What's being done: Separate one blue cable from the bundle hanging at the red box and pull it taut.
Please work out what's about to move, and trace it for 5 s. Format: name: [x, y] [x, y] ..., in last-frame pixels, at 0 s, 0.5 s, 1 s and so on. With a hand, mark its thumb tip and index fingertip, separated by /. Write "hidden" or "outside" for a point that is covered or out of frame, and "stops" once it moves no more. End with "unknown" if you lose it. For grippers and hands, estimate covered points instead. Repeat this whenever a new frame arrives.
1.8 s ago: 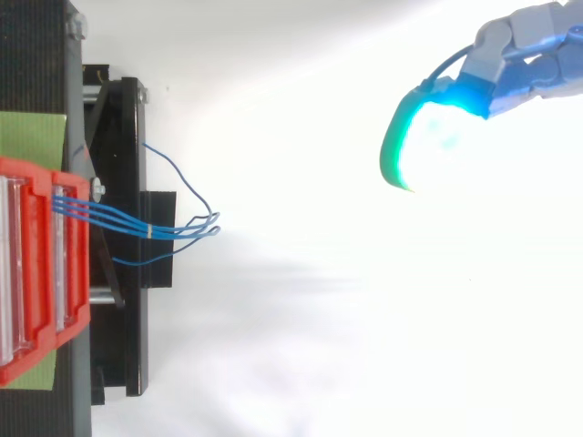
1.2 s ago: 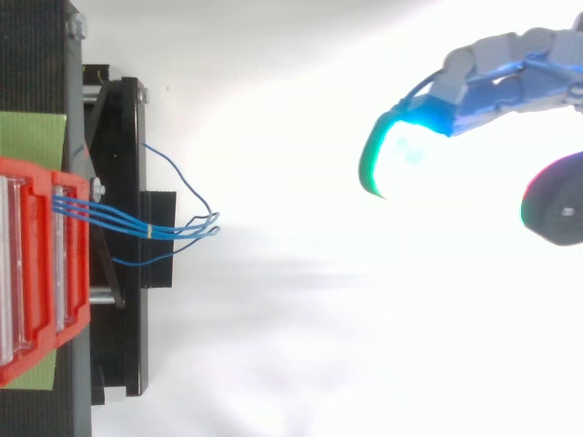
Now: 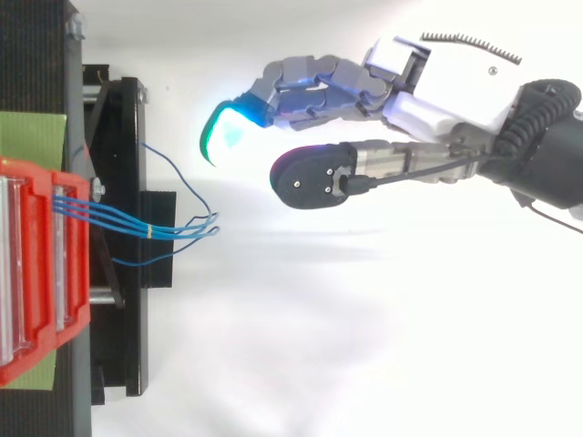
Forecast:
robot hand with glowing fingertips: [272, 179]/[220, 162] [222, 212]/[179, 193] [187, 260]/[148, 234] [180, 306]/[139, 273] [179, 298]/[141, 270] [174, 281]/[139, 256] [164, 283]/[126, 261] [159, 298]/[120, 277] [168, 291]/[138, 273] [173, 280]/[145, 264] [184, 285]/[159, 271]

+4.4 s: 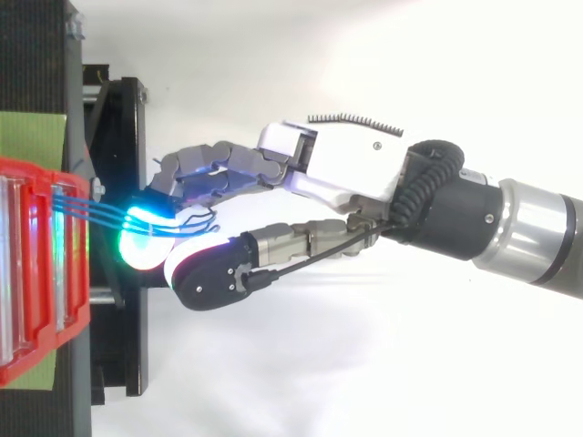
blue cable: [160, 226] [161, 228] [162, 229] [163, 225] [165, 216] [166, 212] [168, 211] [169, 210] [169, 218] [169, 225] [170, 227]
tied bundle of blue cables: [157, 232] [158, 235] [159, 237] [159, 232] [161, 223] [162, 219] [164, 218] [165, 218] [166, 224] [166, 231] [166, 233]
robot hand with glowing fingertips: [171, 280]/[142, 263] [182, 284]/[156, 270] [190, 287]/[167, 275] [190, 280]/[164, 267] [190, 260]/[163, 250] [190, 246]/[165, 238] [189, 245]/[169, 239] [188, 245]/[172, 240] [186, 247]/[175, 247] [187, 255]/[175, 254] [190, 263]/[176, 256]

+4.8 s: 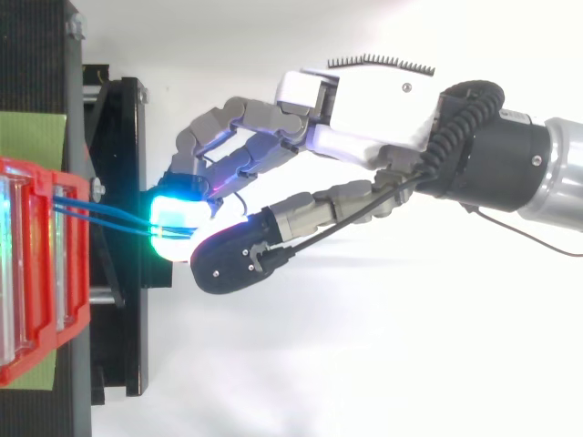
robot hand with glowing fingertips: [190, 266]/[175, 256] [189, 259]/[177, 255] [188, 253]/[179, 255] [198, 274]/[182, 256] [192, 257]/[182, 256] [189, 259]/[183, 256] [195, 269]/[184, 256] [206, 285]/[186, 252] [195, 264]/[184, 249] [188, 253]/[183, 249] [191, 262]/[183, 251]

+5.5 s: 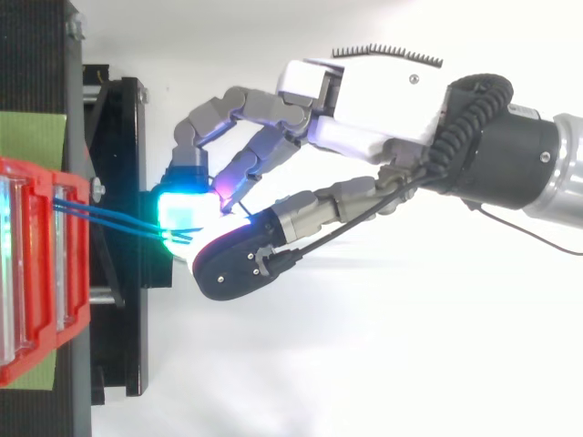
tied bundle of blue cables: [169, 237] [169, 237] [168, 239] [167, 244] [167, 250] [167, 256] [170, 262] [170, 264] [170, 261] [166, 251] [163, 251]
robot hand with glowing fingertips: [193, 271]/[184, 253] [197, 273]/[185, 251] [193, 267]/[183, 253] [197, 273]/[184, 252] [194, 266]/[184, 252] [191, 260]/[183, 251] [191, 260]/[186, 254] [187, 249]/[186, 253] [185, 245]/[187, 249] [185, 240]/[186, 245] [186, 240]/[184, 246]

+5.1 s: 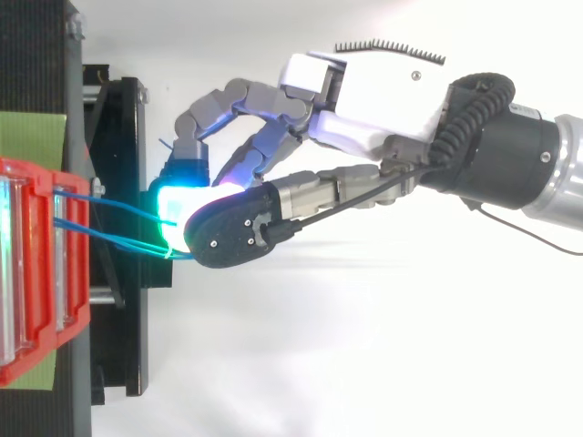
blue cable: [184, 225] [184, 225] [184, 220] [184, 220] [185, 219] [186, 218] [190, 219] [196, 220] [201, 222] [203, 223] [208, 223]
robot hand with glowing fingertips: [186, 239]/[183, 247] [183, 240]/[183, 247] [182, 237]/[184, 243] [187, 242]/[184, 243] [187, 244]/[185, 243] [184, 245]/[186, 243] [184, 245]/[186, 243] [183, 245]/[186, 243] [183, 245]/[186, 242] [185, 246]/[187, 243] [203, 243]/[203, 239]

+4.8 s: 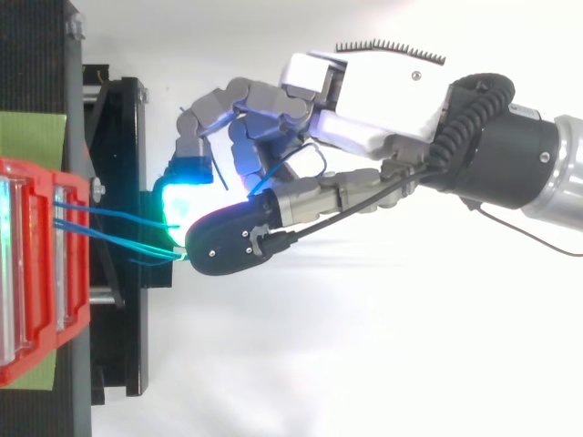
blue cable: [204, 224] [213, 222] [222, 225] [242, 224] [265, 200] [271, 194] stops
robot hand with glowing fingertips: [186, 247]/[189, 243] [229, 238]/[224, 234] [247, 238]/[244, 233] [290, 240]/[285, 234] [344, 212]/[332, 210] [358, 200]/[344, 201] stops

